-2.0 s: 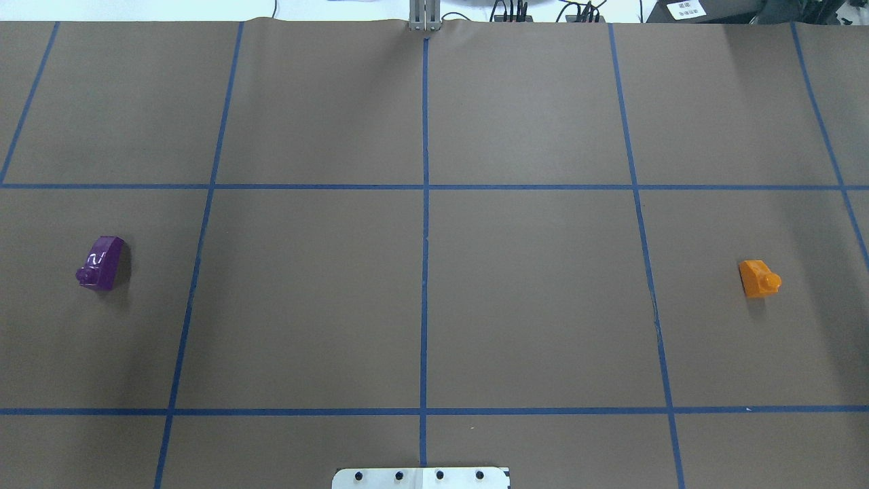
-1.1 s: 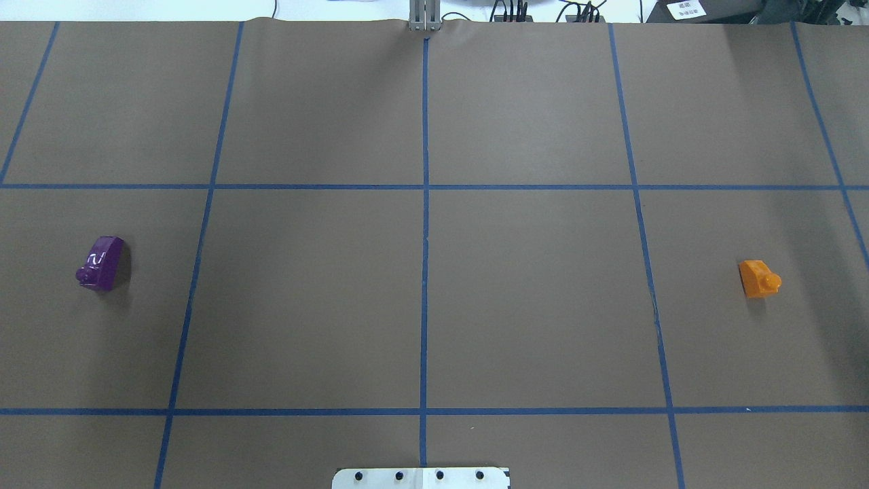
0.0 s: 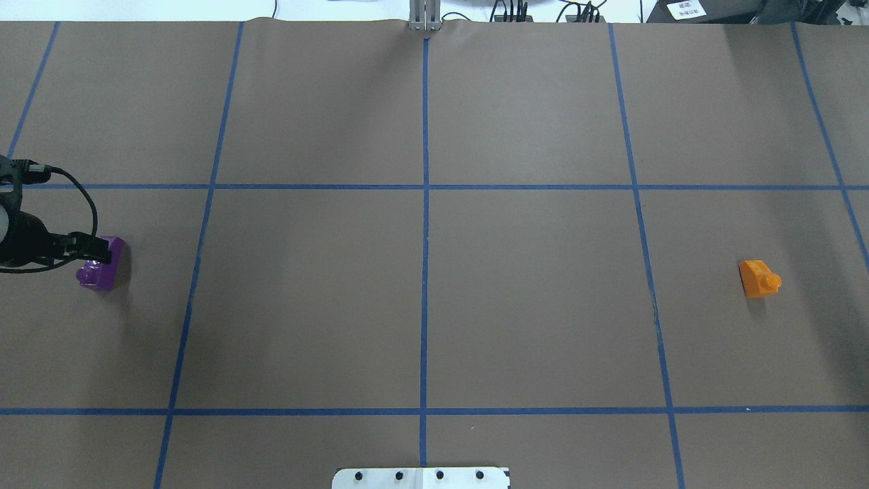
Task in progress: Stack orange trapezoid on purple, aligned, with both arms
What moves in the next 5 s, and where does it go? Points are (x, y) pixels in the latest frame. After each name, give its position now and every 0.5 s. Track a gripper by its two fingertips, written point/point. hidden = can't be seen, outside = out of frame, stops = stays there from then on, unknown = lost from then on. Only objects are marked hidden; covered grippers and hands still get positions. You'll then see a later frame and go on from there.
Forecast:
purple trapezoid block: (100, 264) (100, 264) (101, 263) (105, 262) (143, 241) (274, 198) (392, 175) hidden hidden (430, 219) (430, 219)
robot's left gripper: (55, 258)/(108, 257) (63, 275)/(115, 275) (71, 279)/(117, 279) (94, 286)/(113, 286) (125, 266)/(144, 267) (264, 224)/(284, 228) (388, 207)/(407, 212) (413, 230)/(431, 235) (417, 228)/(437, 235) (399, 191)/(446, 203) (362, 142)/(416, 150)

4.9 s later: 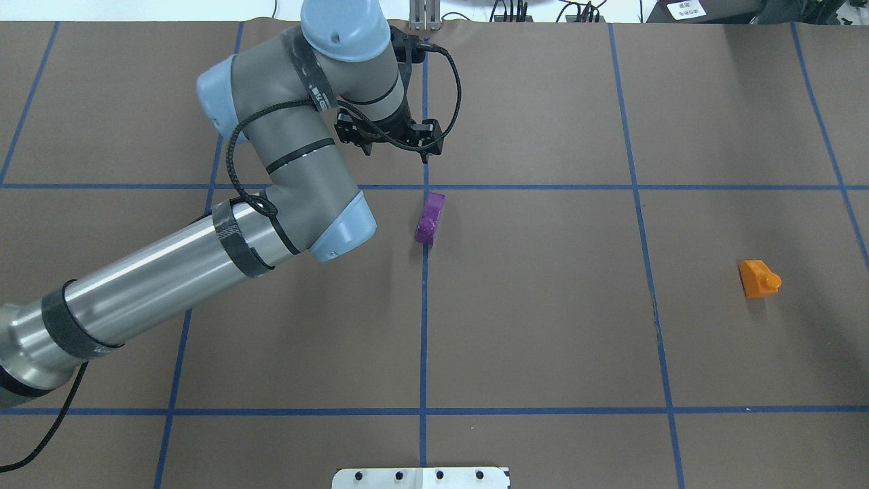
orange trapezoid block: (759, 278) (759, 278) (759, 278) (759, 278) (758, 278) (754, 278) (738, 261) (684, 218) (566, 175) (486, 168) (449, 184)
robot's left gripper: (371, 150)/(423, 157) (301, 120)/(361, 130) (260, 115)/(320, 128) (257, 117)/(317, 130) (256, 121)/(315, 133) (252, 124)/(311, 137) (251, 124)/(310, 137) (211, 116)/(270, 131) (128, 107)/(186, 126) (46, 104)/(105, 125) (25, 107)/(84, 128)
robot's right gripper: outside (818, 206)/outside (785, 246)/(834, 252) (746, 266)/(795, 272) (740, 282)/(789, 286) (731, 283)/(769, 286) (731, 281)/(748, 283) (671, 226)/(688, 228) (549, 167)/(568, 170) (436, 179)/(455, 185) (404, 188)/(422, 195)

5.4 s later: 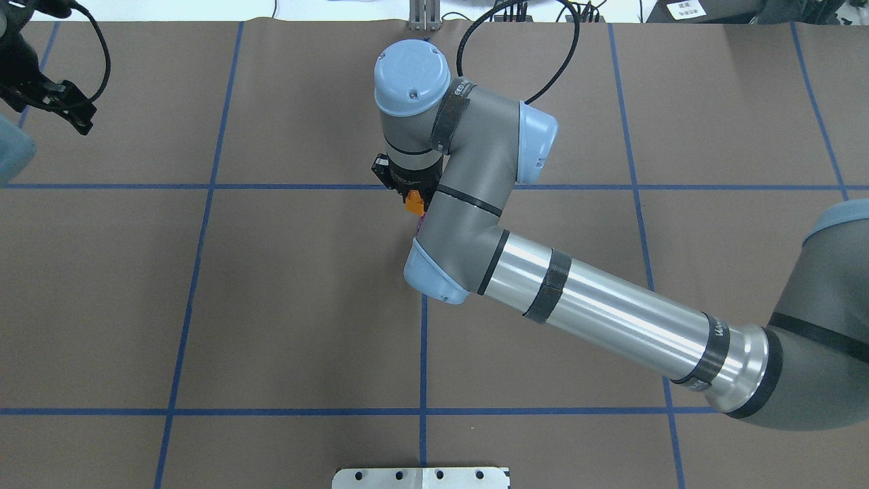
orange trapezoid block: (417, 198) (419, 205) (422, 211) stops
robot's left gripper: (26, 108)/(85, 129) (26, 109)/(85, 130) (27, 109)/(86, 130) (27, 110)/(86, 131) (27, 110)/(86, 131) (27, 110)/(86, 131) (27, 112)/(86, 133) (28, 111)/(86, 132) (6, 102)/(62, 126) outside outside
robot's right gripper: (409, 201)/(426, 208) (416, 214)/(433, 221) (417, 219)/(434, 225) (415, 222)/(432, 228) (415, 226)/(432, 232) (410, 225)/(428, 231) (409, 226)/(426, 231) (399, 202)/(438, 216) (467, 152)/(520, 169) (653, 124)/(710, 133) (831, 153)/outside

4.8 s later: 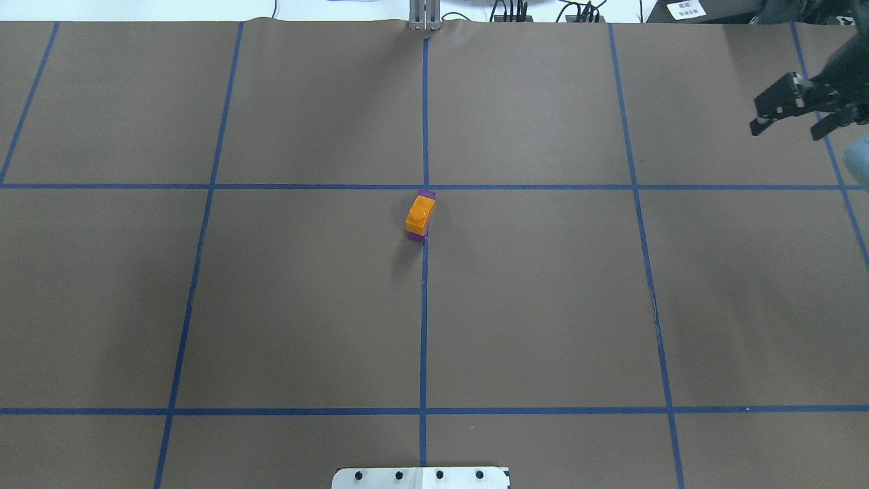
robot's right gripper: (753, 133)/(809, 136) outside outside outside outside outside outside outside outside outside outside

